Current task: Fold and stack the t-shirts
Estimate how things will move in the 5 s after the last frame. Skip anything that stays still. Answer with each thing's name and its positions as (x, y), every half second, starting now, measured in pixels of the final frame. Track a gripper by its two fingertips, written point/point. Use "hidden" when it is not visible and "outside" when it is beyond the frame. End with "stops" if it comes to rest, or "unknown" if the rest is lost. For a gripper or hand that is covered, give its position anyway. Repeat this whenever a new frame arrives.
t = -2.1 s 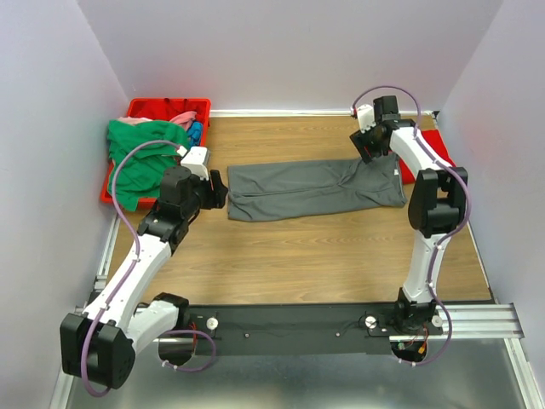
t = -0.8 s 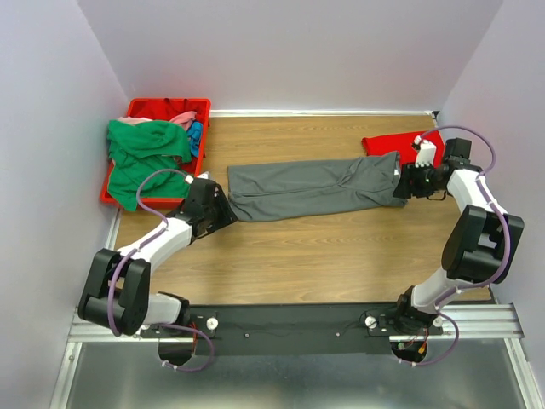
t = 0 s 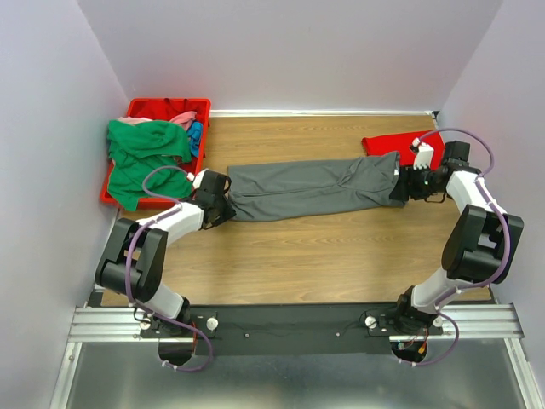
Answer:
grey t-shirt: (317, 187) (316, 188) (315, 189) (314, 190) (314, 190) (314, 190) (316, 191) (317, 195) stops
robot's left gripper: (228, 216)/(233, 214) (229, 215)/(229, 215) (228, 220)/(228, 220) (228, 222)/(228, 222) (229, 222)/(229, 222) (227, 220)/(227, 220) (229, 221)/(229, 221) (234, 227)/(234, 227) (228, 220)/(239, 219) (221, 191)/(235, 194) (222, 196)/(236, 198)
robot's right gripper: (390, 196)/(401, 195) (390, 198)/(401, 196) (390, 199)/(402, 196) (390, 201)/(400, 199) (395, 203)/(397, 202) (408, 190)/(408, 190) (411, 187)/(411, 187) (412, 201)/(417, 200) (380, 176)/(387, 173) (352, 187)/(357, 186) (340, 188)/(340, 188)

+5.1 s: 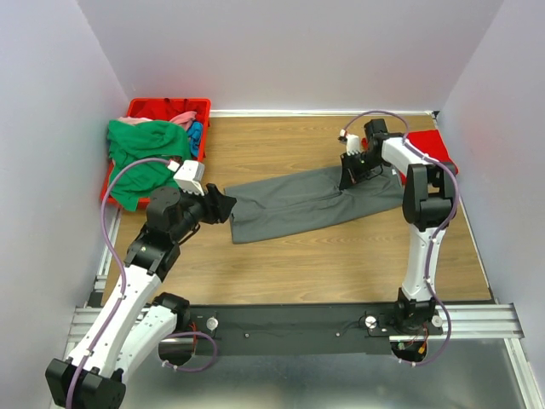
grey t-shirt: (317, 199) (317, 199) (317, 199) (317, 199) (317, 205) (318, 226) (318, 231) stops
robot's left gripper: (222, 196)/(236, 198) (217, 193)/(236, 197) (179, 176)/(203, 181) (152, 187)/(179, 191) (157, 189)/(183, 193) (178, 187)/(202, 191) (227, 167)/(246, 173) (307, 165)/(319, 171) (338, 167)/(349, 173) (339, 179)/(350, 184) (342, 184)/(344, 184)
robot's right gripper: (339, 189)/(340, 188) (338, 178)/(349, 167) (273, 253)/(270, 234) (256, 241)/(256, 232) (259, 244)/(259, 244) (284, 292)/(280, 285) (324, 214)/(329, 194) (380, 194)/(396, 187) (384, 191)/(400, 185) stops

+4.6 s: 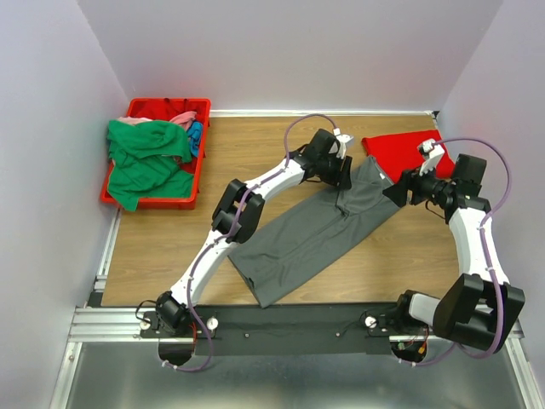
grey t-shirt: (318, 231) (317, 231) (309, 229) (308, 228) (308, 228) (308, 228) (308, 228) (308, 228) (308, 228) (303, 226) (282, 214)
robot's left gripper: (340, 182)/(349, 185) (341, 182)/(341, 182) (330, 176)/(333, 178) (324, 171)/(332, 174) (329, 178)/(335, 182) (329, 181)/(331, 182) (328, 166)/(335, 170) (322, 174)/(330, 179) (328, 180)/(329, 181) (319, 178)/(319, 178) (276, 162)/(276, 162)

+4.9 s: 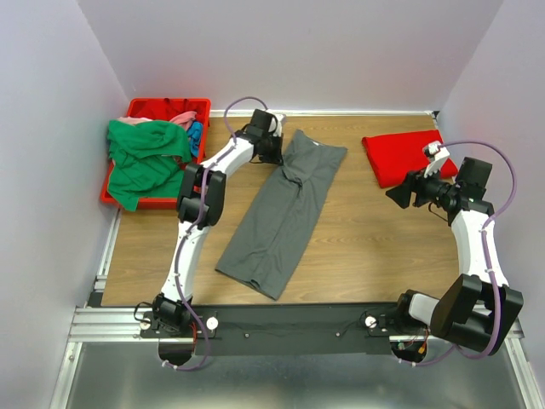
grey t-shirt: (283, 215) (279, 211) (278, 210) (278, 210) (278, 210) (278, 210) (278, 210) (278, 210) (278, 210) (278, 210) (286, 196)
robot's left gripper: (282, 164)/(282, 164) (271, 159)/(271, 159) (249, 120)/(265, 122) (202, 161)/(228, 169) (187, 174)/(216, 182) stops
robot's right gripper: (387, 192)/(402, 185) (386, 192)/(401, 186) (382, 197)/(395, 189) (350, 216)/(357, 204) (342, 189)/(353, 184) (338, 168)/(349, 168) (336, 166)/(348, 167) (335, 168)/(346, 170) (330, 164)/(341, 167) (316, 165)/(320, 166) (323, 150)/(323, 150)

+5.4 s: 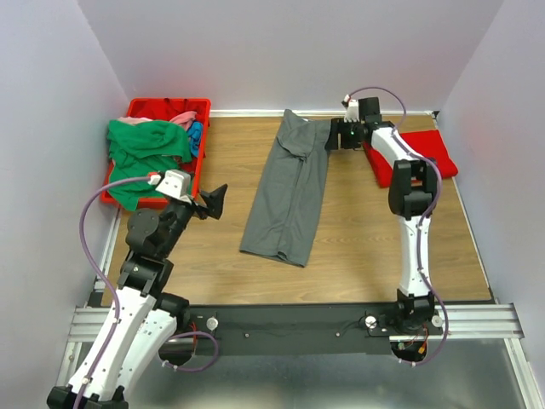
grey t-shirt: (290, 191) (290, 191) (290, 191) (290, 191) (290, 191) (290, 191) (290, 190) (291, 192) (293, 196) (296, 204) (297, 199)
robot's left gripper: (197, 172)/(226, 183) (233, 191)/(251, 196) (248, 255)/(262, 245) (246, 261)/(256, 245) (250, 253)/(256, 243) (252, 246)/(255, 241) (249, 247)/(249, 247) (249, 244)/(249, 244) (253, 243)/(253, 243) (254, 255)/(254, 255) (257, 247)/(257, 247)
robot's right gripper: (324, 148)/(338, 147) (329, 195)/(339, 173) (315, 255)/(315, 230) (302, 270)/(300, 248) (299, 268)/(298, 247) (294, 264)/(293, 248) (293, 257)/(293, 257) (294, 261)/(294, 261) (295, 265)/(295, 265) (300, 279)/(300, 279) (305, 266)/(305, 266)

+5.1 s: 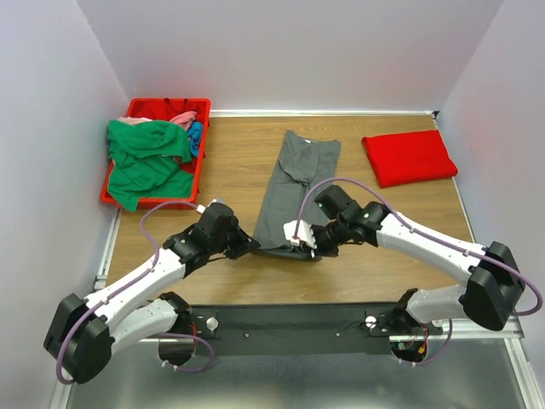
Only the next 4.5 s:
grey t-shirt: (297, 198) (300, 192) (300, 188) stops
robot's left gripper: (259, 243)/(259, 243) (272, 194)/(272, 194) (277, 182)/(277, 182) (275, 180)/(275, 180) (275, 177)/(277, 175) (260, 151)/(276, 147) (229, 171)/(242, 175) (198, 177)/(216, 183) (196, 177)/(214, 183) (195, 178)/(224, 188)
robot's right gripper: (308, 256)/(308, 256) (321, 211)/(321, 211) (323, 199)/(323, 199) (320, 192)/(320, 192) (324, 190)/(325, 185) (329, 166)/(338, 156) (301, 206)/(301, 206) (291, 196)/(291, 196) (297, 178)/(297, 178) (311, 167)/(311, 166)

